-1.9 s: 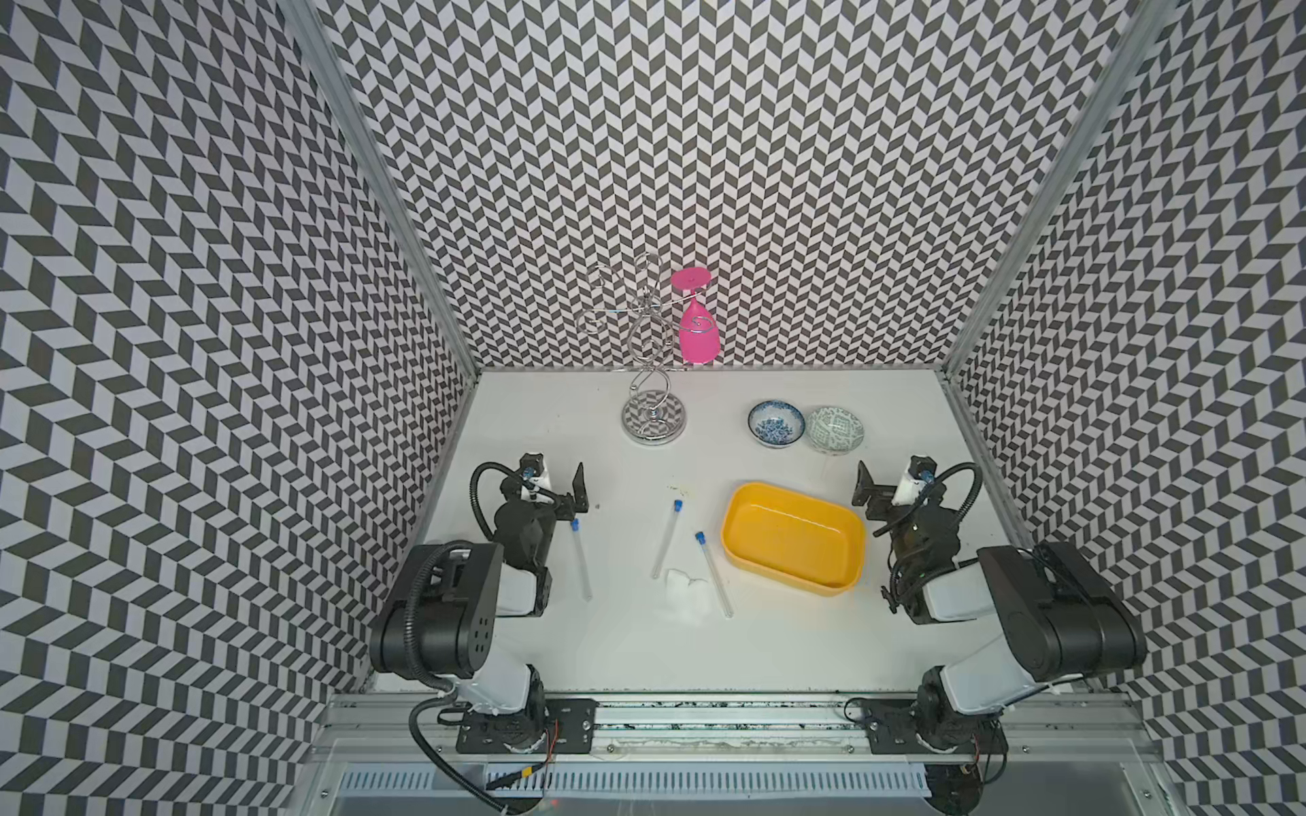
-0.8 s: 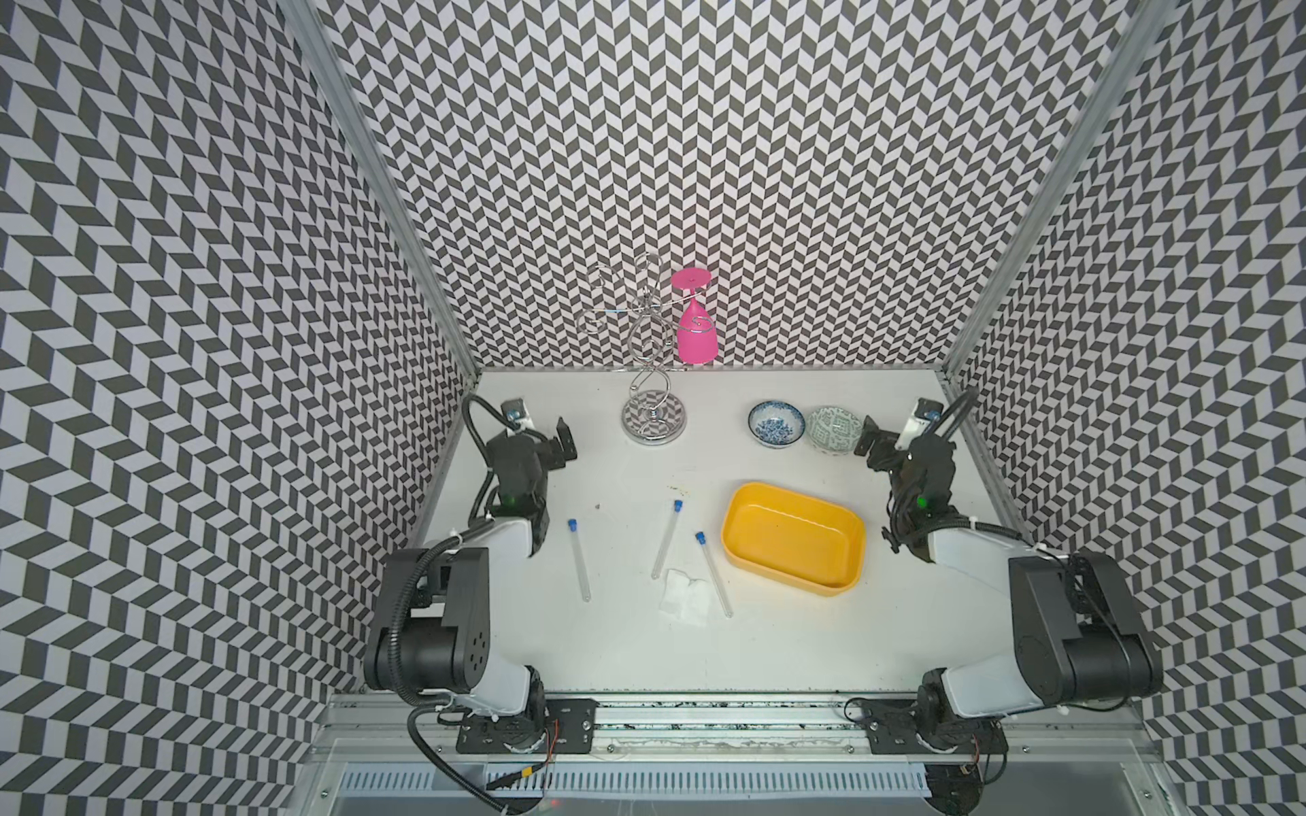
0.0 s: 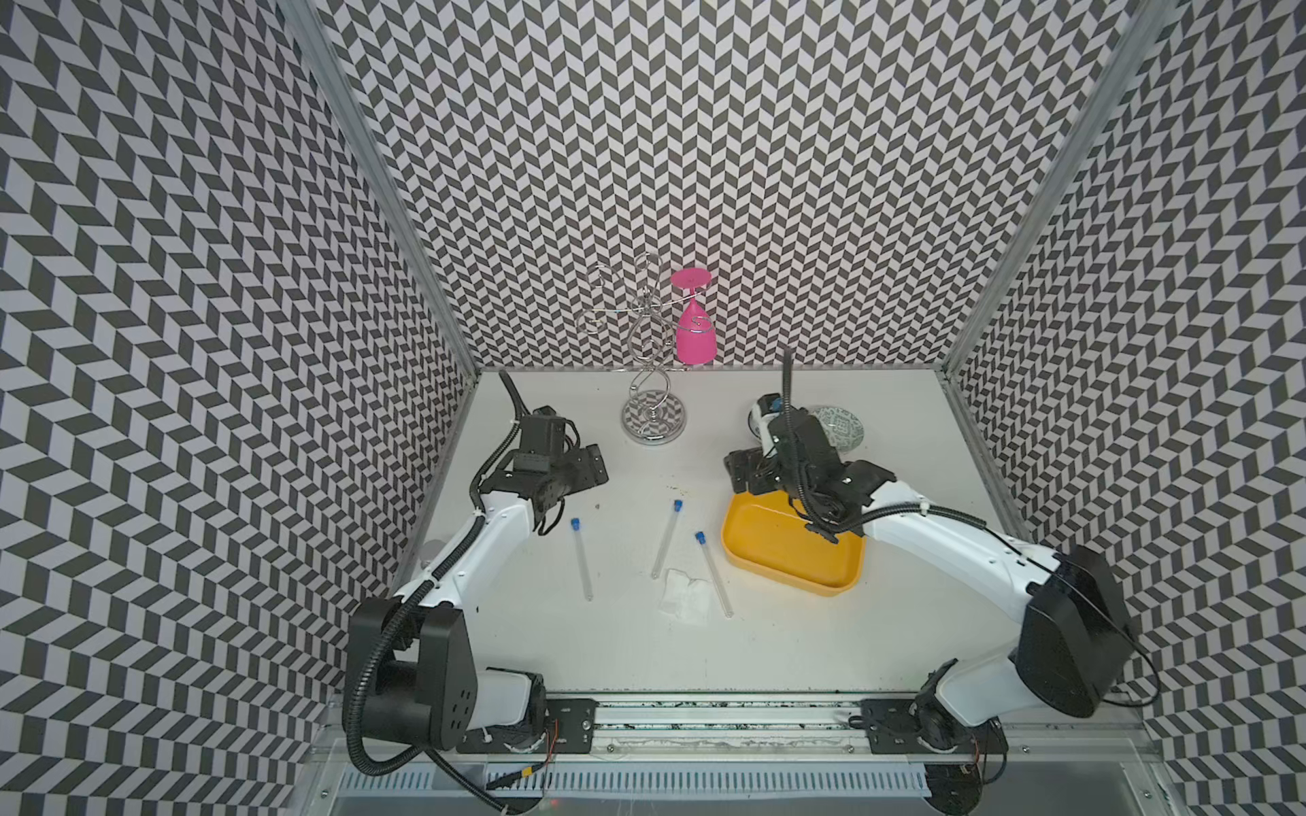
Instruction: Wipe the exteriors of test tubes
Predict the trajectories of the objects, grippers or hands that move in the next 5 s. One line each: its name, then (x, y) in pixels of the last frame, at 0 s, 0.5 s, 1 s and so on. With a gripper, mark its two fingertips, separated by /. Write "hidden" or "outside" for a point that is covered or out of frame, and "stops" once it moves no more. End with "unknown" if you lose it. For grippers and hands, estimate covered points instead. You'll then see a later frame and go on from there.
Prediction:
white wipe: (686, 596) (686, 596) (686, 596) (686, 596) (686, 596) (686, 596) (686, 596) (686, 596) (682, 596) (687, 586) (686, 551)
yellow tray: (794, 537) (794, 537) (794, 537) (799, 522) (805, 507) (811, 497) stops
robot's left gripper: (557, 475)/(599, 461) (566, 501)/(605, 487) (565, 508)/(605, 493) (566, 509)/(604, 494) (567, 507)/(605, 490) (553, 535)/(585, 515) (564, 531)/(583, 520) (570, 530)/(586, 522) (572, 529)/(586, 522) stops
robot's right gripper: (727, 460)/(771, 452) (673, 528)/(705, 510) (709, 507)/(739, 501) (731, 513)/(742, 510) (738, 510)/(770, 500) (721, 500)/(752, 487) (673, 566)/(694, 546) (664, 608)/(685, 586) (665, 580)/(672, 572) (681, 570)/(683, 569) (683, 555)/(684, 554)

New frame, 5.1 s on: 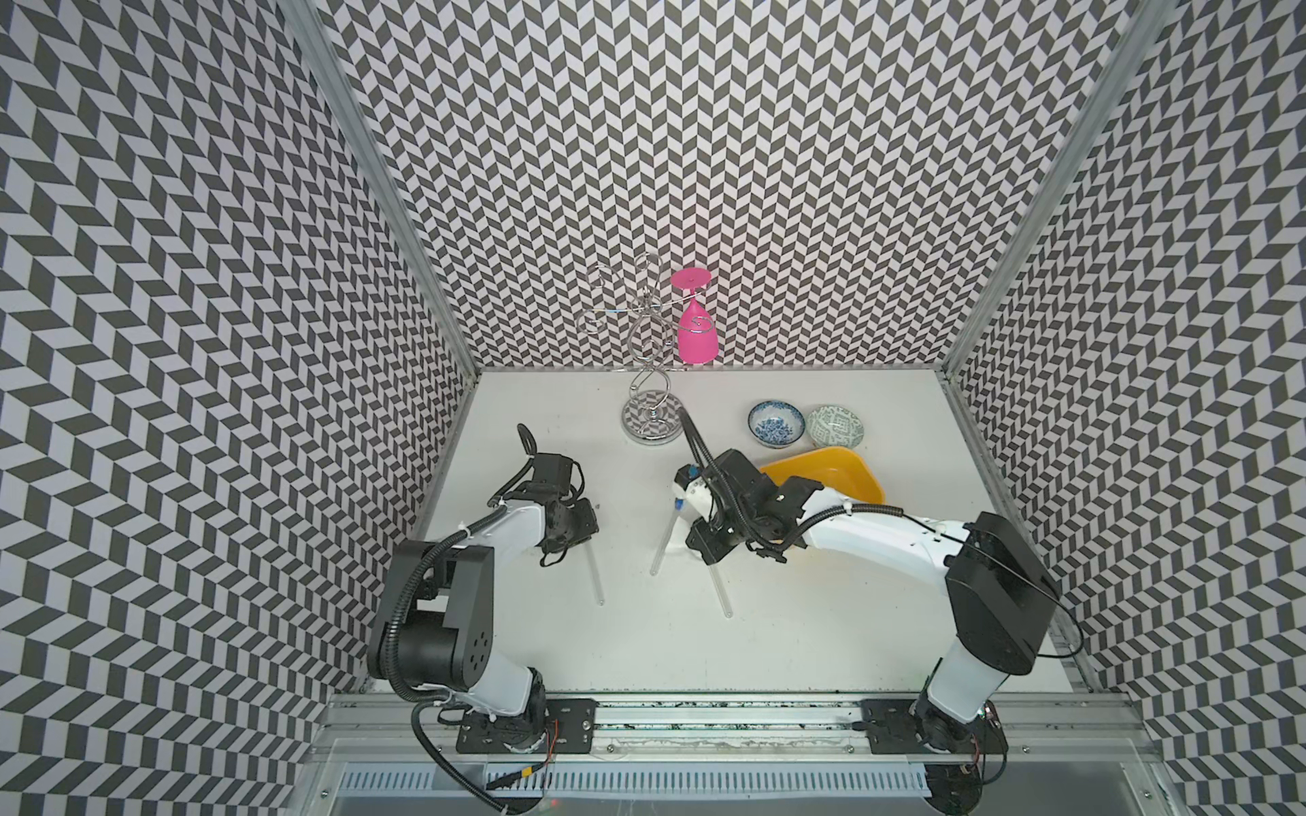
blue-capped test tube: (594, 563) (608, 547) (641, 514) (647, 518) (657, 516) (665, 518) (669, 511) stops
white wipe: (686, 543) (678, 534) (651, 532) (663, 512) (657, 506) (652, 502) (657, 510) (662, 513) (658, 500) stops
robot's left gripper: (583, 534)/(589, 532) (596, 512)/(602, 510) (634, 470)/(640, 468) (634, 477)/(640, 475) (648, 473)/(653, 471) (656, 477)/(661, 475) (655, 465)/(661, 463) stops
robot's right gripper: (688, 544)/(689, 543) (678, 542)/(679, 541) (652, 541)/(653, 540) (665, 519)/(665, 519) (659, 514)/(660, 514) (650, 499)/(650, 499) (662, 518)/(663, 518) (669, 522)/(669, 522) (658, 491)/(659, 491) (676, 523)/(677, 523) (675, 511)/(675, 510)

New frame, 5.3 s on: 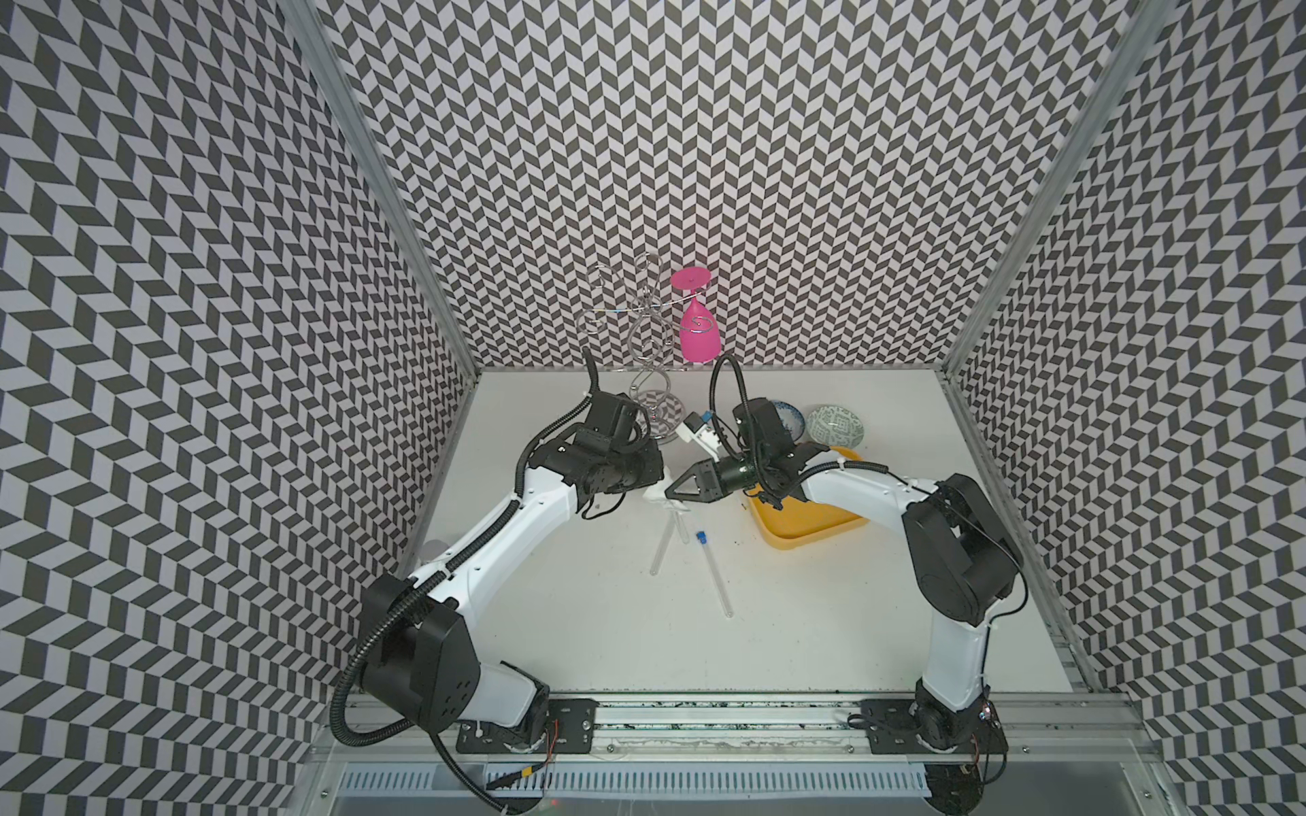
blue-capped test tube: (675, 508) (678, 508) (682, 506) (694, 495) (726, 470) (771, 455) (770, 456) (769, 457) (767, 456) stops
white wipe: (663, 494) (661, 494) (697, 469) (745, 445) (801, 451) (826, 500) (844, 504) (861, 508) (858, 507) (850, 506) (827, 504)
yellow tray: (814, 498) (814, 498) (814, 498) (814, 498) (814, 498) (828, 500) (844, 502) (859, 504) stops
robot's left gripper: (656, 468)/(661, 466) (661, 468)/(666, 467) (655, 470)/(658, 470) (639, 463)/(676, 455) (659, 440)/(702, 436) (718, 437)/(758, 439) (742, 454)/(771, 458) (742, 466)/(775, 471) (753, 471)/(783, 475) (747, 480)/(763, 482) (744, 492)/(749, 493)
robot's right gripper: (666, 494)/(667, 494) (664, 494)/(665, 494) (685, 479)/(685, 478) (750, 435)/(750, 436) (803, 468)/(804, 468) (830, 505)/(831, 506) (864, 514)/(865, 515) (861, 512)/(862, 513) (858, 513)/(859, 514) (855, 506)/(856, 507) (827, 510)/(828, 511)

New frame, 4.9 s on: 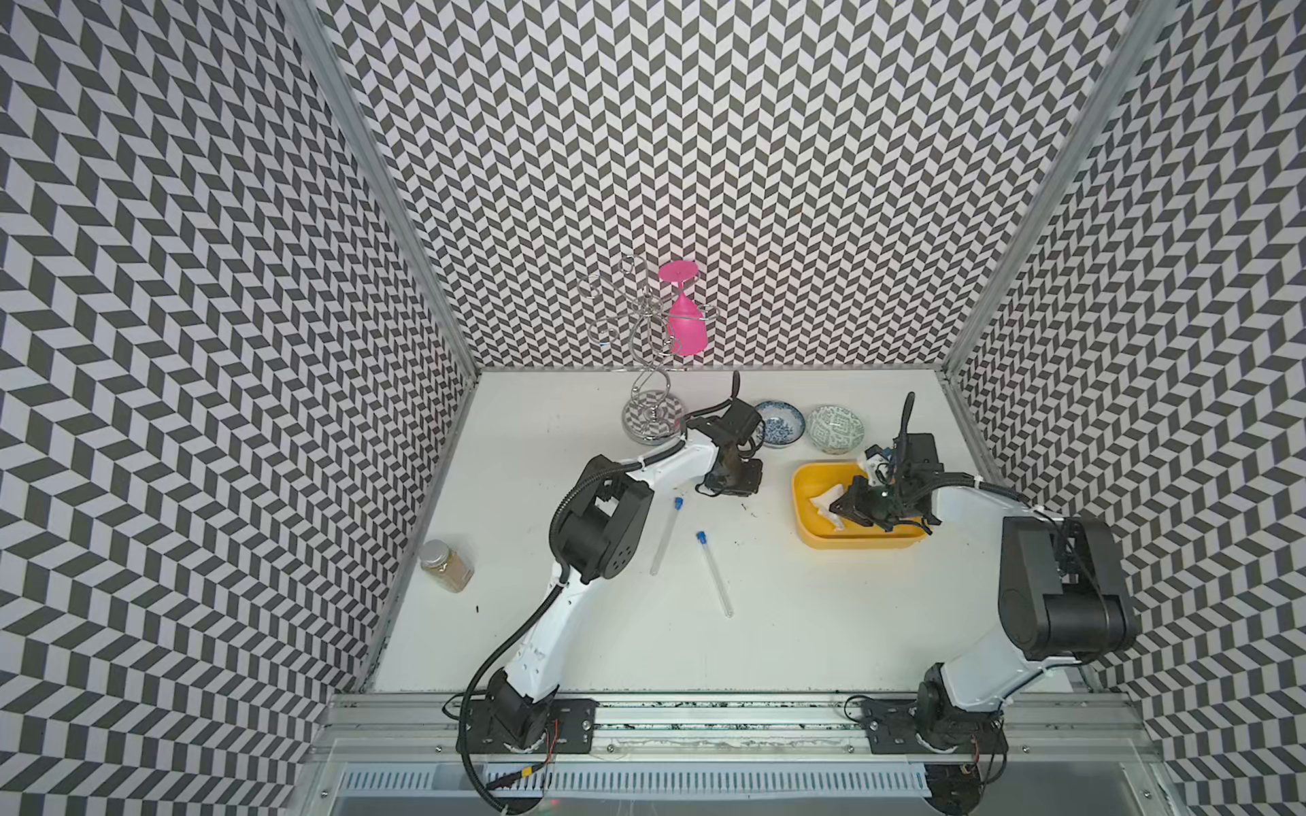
white wipe: (829, 504) (822, 506) (815, 508) (814, 508) (813, 508) (789, 510) (768, 486) (749, 457) (748, 456) stops
yellow tray: (859, 504) (860, 504) (861, 504) (861, 504) (861, 504) (842, 507) (833, 508) stops
robot's left gripper: (747, 491)/(752, 492) (721, 480)/(757, 485) (742, 465)/(774, 468) (748, 470)/(762, 471) (749, 481)/(754, 482) (731, 470)/(736, 470) (715, 456)/(720, 457) (735, 476)/(741, 477) stops
robot's right gripper: (831, 508)/(832, 509) (815, 515)/(816, 515) (813, 513)/(814, 514) (812, 513)/(813, 514) (809, 513)/(810, 514) (779, 520)/(780, 520) (762, 486)/(763, 486) (742, 461)/(743, 461) (742, 456)/(743, 457) (747, 450)/(748, 451) (755, 445)/(756, 445)

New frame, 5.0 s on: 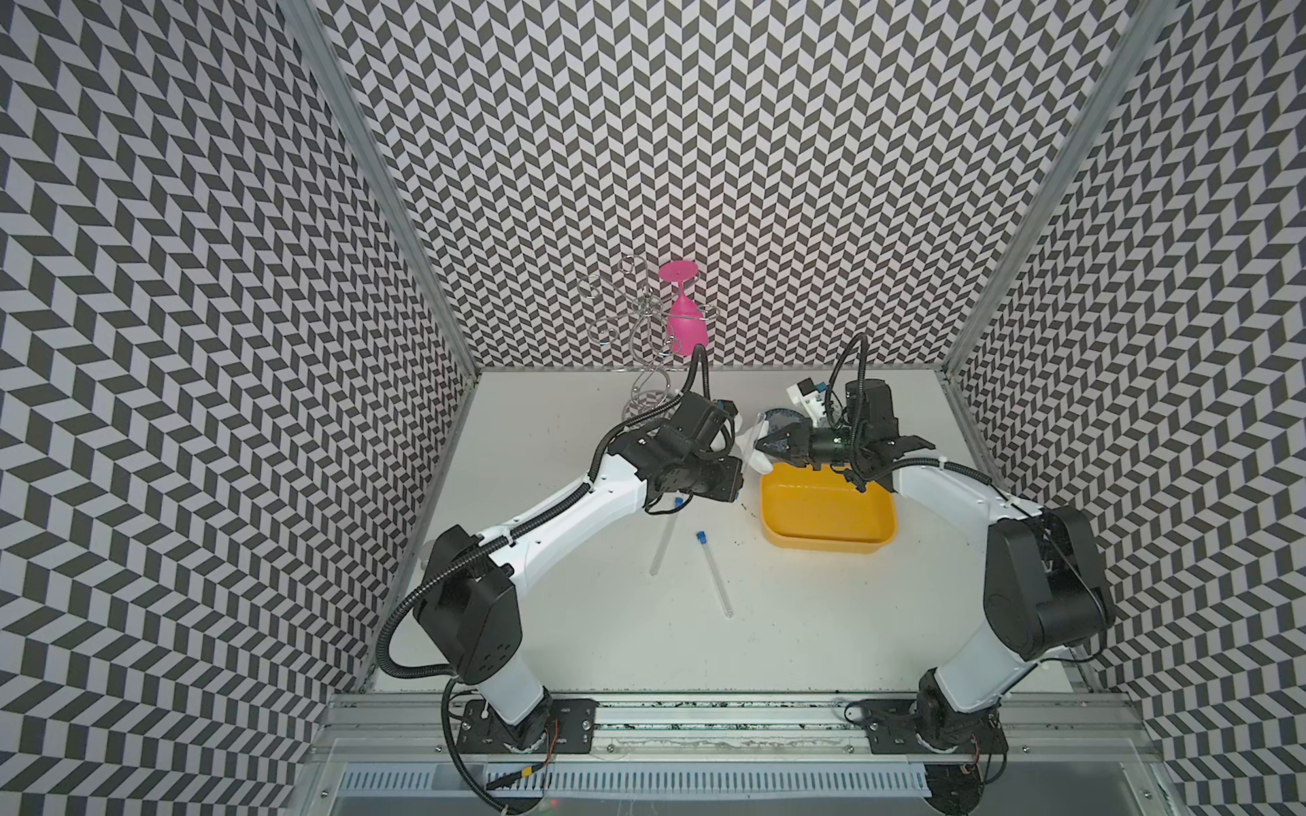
blue-capped test tube: (747, 455) (748, 454) (749, 453) (739, 518) stops
white wipe: (753, 447) (757, 445) (761, 453) (761, 455) (789, 465) (800, 471) (801, 474) (784, 472) (779, 469) (792, 469) (794, 472)
robot's left gripper: (735, 482)/(742, 483) (735, 479)/(744, 481) (737, 473)/(746, 475) (734, 473)/(749, 476) (703, 537)/(737, 549) (718, 538)/(744, 551) (726, 535)/(737, 540) (715, 519)/(725, 523) (715, 521)/(741, 532) (725, 534)/(736, 540) (728, 532)/(733, 535)
robot's right gripper: (755, 445)/(756, 445) (754, 427)/(754, 427) (757, 450)/(758, 450) (762, 451)/(763, 452) (801, 465)/(802, 466) (802, 470)/(802, 470) (802, 472)/(803, 473) (787, 473)/(787, 474) (778, 464)/(779, 464) (794, 468)/(794, 468) (795, 472)/(795, 472)

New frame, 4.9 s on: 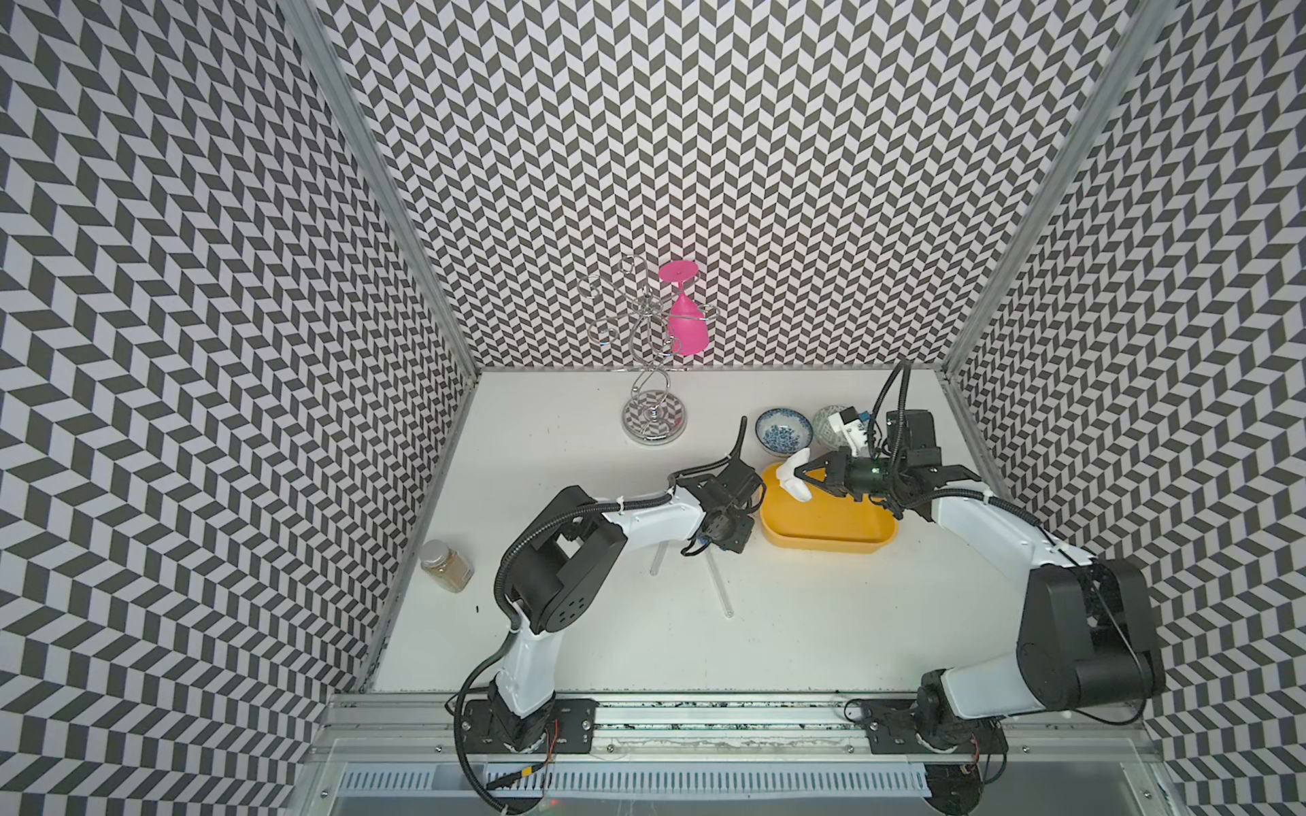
blue-capped test tube: (737, 520) (740, 498) (781, 508) (810, 531) stops
blue-capped test tube: (667, 537) (667, 537) hidden hidden (667, 537) (667, 537) (667, 537) (667, 537) (667, 540) (659, 527) (651, 512)
white wipe: (794, 473) (794, 466) (831, 438) (858, 421) (847, 428) (830, 437) (824, 443) (824, 443) (812, 452) (743, 493) (682, 528)
robot's left gripper: (730, 532)/(735, 535) (725, 507)/(731, 509) (780, 502)/(786, 506) (783, 505)/(811, 524) (683, 435)/(726, 444) (661, 487)/(696, 494) (662, 509)/(691, 516) (674, 506)/(685, 508) (679, 508)/(685, 509) (663, 491)/(669, 490) (643, 468)/(648, 466)
robot's right gripper: (795, 472)/(795, 473) (795, 467)/(795, 467) (847, 414)/(848, 415) (859, 422)/(860, 423) (853, 419)/(854, 420) (826, 434)/(827, 435) (824, 439)/(825, 439) (824, 440)/(824, 440) (813, 448)/(814, 449) (754, 492)/(755, 492) (668, 536)/(668, 535)

